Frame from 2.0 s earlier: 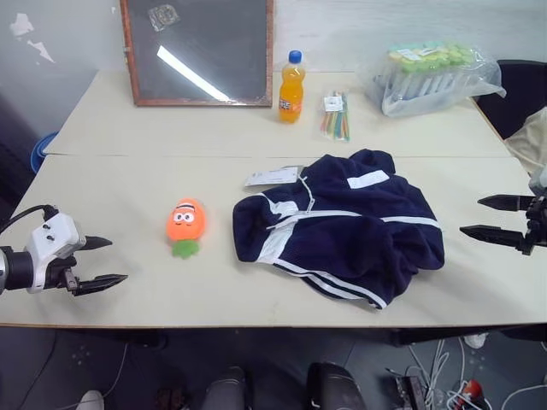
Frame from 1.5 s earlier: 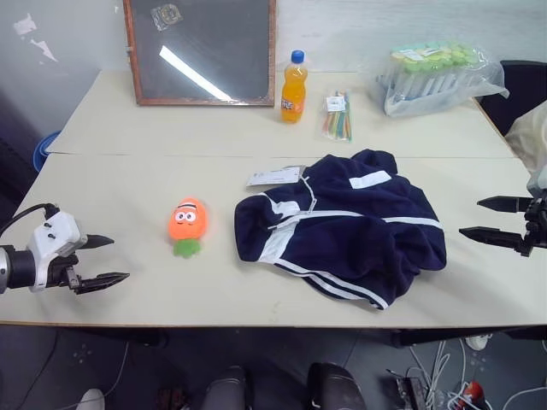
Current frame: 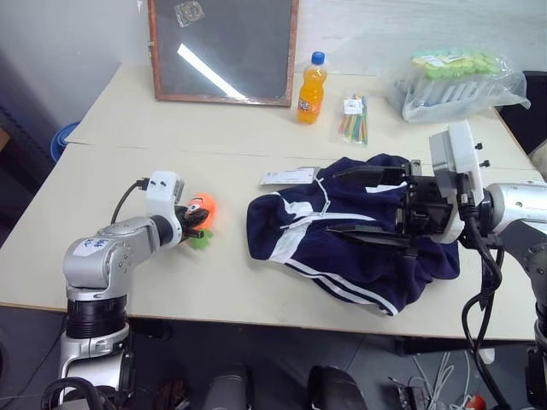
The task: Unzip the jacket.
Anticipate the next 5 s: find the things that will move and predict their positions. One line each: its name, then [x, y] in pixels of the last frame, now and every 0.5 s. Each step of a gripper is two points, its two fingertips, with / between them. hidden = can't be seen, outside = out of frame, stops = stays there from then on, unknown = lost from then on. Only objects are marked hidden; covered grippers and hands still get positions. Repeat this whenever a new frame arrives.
orange carrot toy: [198, 220] [92, 224] [75, 234] [74, 236] [74, 236] [74, 236] [74, 236] [74, 236] [74, 236] [74, 236] hidden
white paper tag on zipper cord: [285, 177] [285, 177] [285, 177] [285, 177] [283, 177] [279, 176] [275, 176] [271, 176] [276, 173] [311, 158] [321, 168]
left gripper: [202, 211]/[209, 214] [91, 216]/[98, 219] [77, 219]/[86, 221] [106, 198]/[123, 208] [169, 182]/[193, 210] [212, 201]/[224, 243] [213, 199]/[226, 241] [215, 198]/[229, 240] [215, 197]/[230, 239] [220, 194]/[234, 237] [234, 190]/[245, 233]
right gripper: [332, 176]/[326, 228] [325, 181]/[317, 227] [321, 182]/[312, 227] [327, 182]/[316, 224] [324, 187]/[315, 217] [301, 195]/[302, 203] [298, 191]/[299, 199] [294, 188]/[296, 195] [295, 181]/[297, 187] [309, 160]/[309, 166] [321, 178]/[321, 183]

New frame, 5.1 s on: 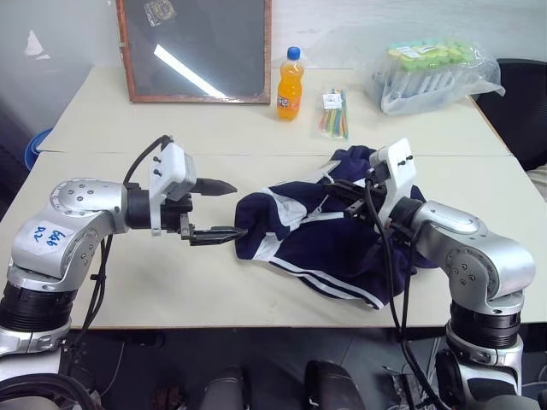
navy jacket with white stripes: [344, 227] [343, 228] [349, 230] [349, 230] [352, 231] [353, 239] [339, 256] [334, 256] [331, 256] [329, 256] [323, 255]
white paper tag on zipper cord: [321, 172] [312, 168] [318, 165] [318, 165] [319, 166] [317, 175] [298, 186] [295, 185] [291, 184] [288, 183] [278, 181]
left gripper: [238, 190]/[248, 231] [244, 200]/[254, 242] [261, 212]/[264, 256] [275, 238]/[270, 275] [272, 251]/[270, 267] [261, 263]/[260, 267] [232, 274]/[232, 279] [227, 263]/[227, 274] [221, 236]/[227, 273] [229, 203]/[238, 238] [231, 200]/[242, 235]
right gripper: [323, 184]/[323, 189] [319, 170]/[317, 179] [391, 168]/[379, 190] [439, 245]/[440, 270] [428, 247]/[428, 262] [442, 250]/[442, 255] [430, 281]/[430, 286] [434, 270]/[432, 286] [428, 224]/[423, 275] [323, 153]/[314, 192] [293, 160]/[295, 180]

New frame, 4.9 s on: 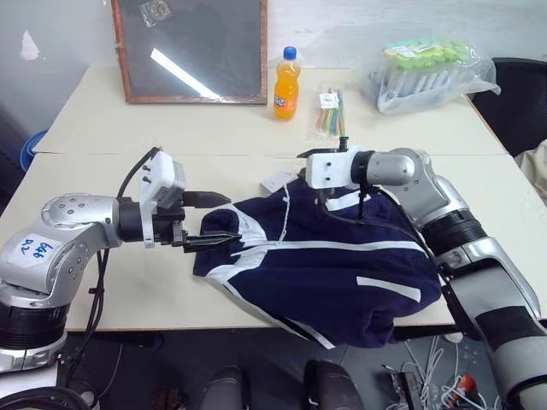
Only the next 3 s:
white paper tag on zipper cord: [279, 181] [274, 182] [282, 177] [319, 189] [355, 216] [380, 228] [401, 213]
left gripper: [232, 201]/[242, 236] [230, 196]/[242, 231] [232, 195]/[244, 231] [248, 204]/[256, 239] [264, 214]/[267, 249] [274, 226]/[270, 259] [273, 227]/[267, 260]
right gripper: [297, 156]/[298, 178] [278, 173]/[283, 190] [285, 176]/[287, 183] [318, 190]/[319, 195] [344, 215]/[344, 220] [364, 229]/[364, 234] [388, 230]/[387, 236]

